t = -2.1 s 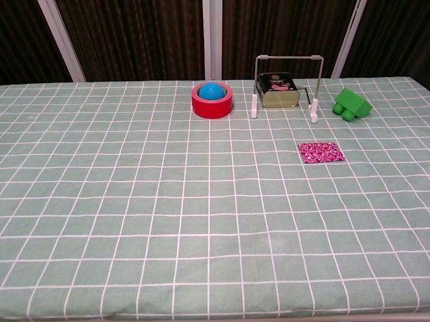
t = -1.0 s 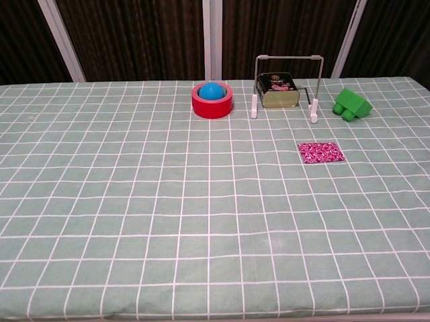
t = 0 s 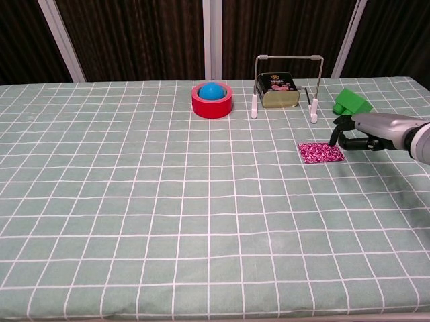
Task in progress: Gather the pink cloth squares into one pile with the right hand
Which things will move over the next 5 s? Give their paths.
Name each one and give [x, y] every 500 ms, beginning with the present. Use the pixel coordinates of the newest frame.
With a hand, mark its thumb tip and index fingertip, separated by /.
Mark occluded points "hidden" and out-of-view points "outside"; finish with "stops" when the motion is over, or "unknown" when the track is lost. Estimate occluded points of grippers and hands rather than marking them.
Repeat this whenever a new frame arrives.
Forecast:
pink patterned cloth square: [321, 152] [308, 153] [300, 154] [300, 154] [284, 156] [265, 160] [250, 163] stops
pink patterned cloth square: [321, 152] [319, 153] [317, 153] [317, 153] [309, 153] [301, 154] [298, 154] [297, 158] [299, 165] [299, 167] [301, 172]
silver and black robot hand: [341, 136]/[331, 146] [316, 141]/[309, 150] [279, 142]/[272, 150] [316, 138]/[309, 147] [309, 144]/[303, 152] [299, 141]/[293, 149] [302, 134]/[295, 142] [301, 141]/[295, 149] [316, 151]/[306, 158] [306, 145]/[299, 153] [298, 154]/[290, 162]

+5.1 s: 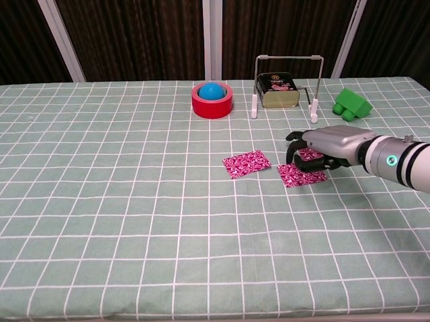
pink patterned cloth square: [321, 153] [321, 153] [321, 153] [321, 153] [322, 153] [324, 145] [285, 145] [248, 154] [242, 159] [243, 159] [245, 162]
silver and black robot hand: [296, 156]/[288, 164] [310, 157]/[307, 143] [319, 162]/[315, 133] [321, 164]/[314, 139] [321, 163]/[318, 143] [322, 155]/[319, 137] [284, 154]/[279, 136] [249, 164]/[245, 145] [244, 169]/[238, 149] [248, 168]/[239, 148] [250, 172]/[238, 151]

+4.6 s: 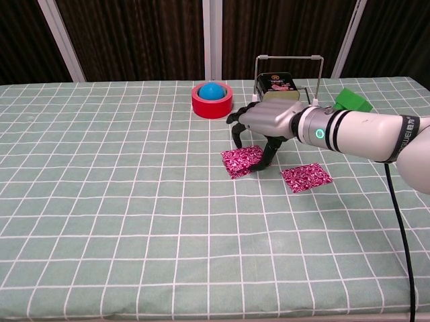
pink patterned cloth square: [306, 177] [306, 177] [306, 177] [306, 177] [306, 177] [306, 176] [306, 170] [286, 161] [250, 157] [245, 159] [245, 162]
silver and black robot hand: [249, 168]/[240, 148] [251, 173]/[238, 152] [281, 172]/[267, 147] [300, 181]/[286, 155] [307, 189]/[294, 163] [311, 189]/[298, 165] [312, 182]/[300, 159] [293, 172]/[283, 149] [256, 168]/[248, 146] [249, 170]/[242, 149] [250, 172]/[241, 150]

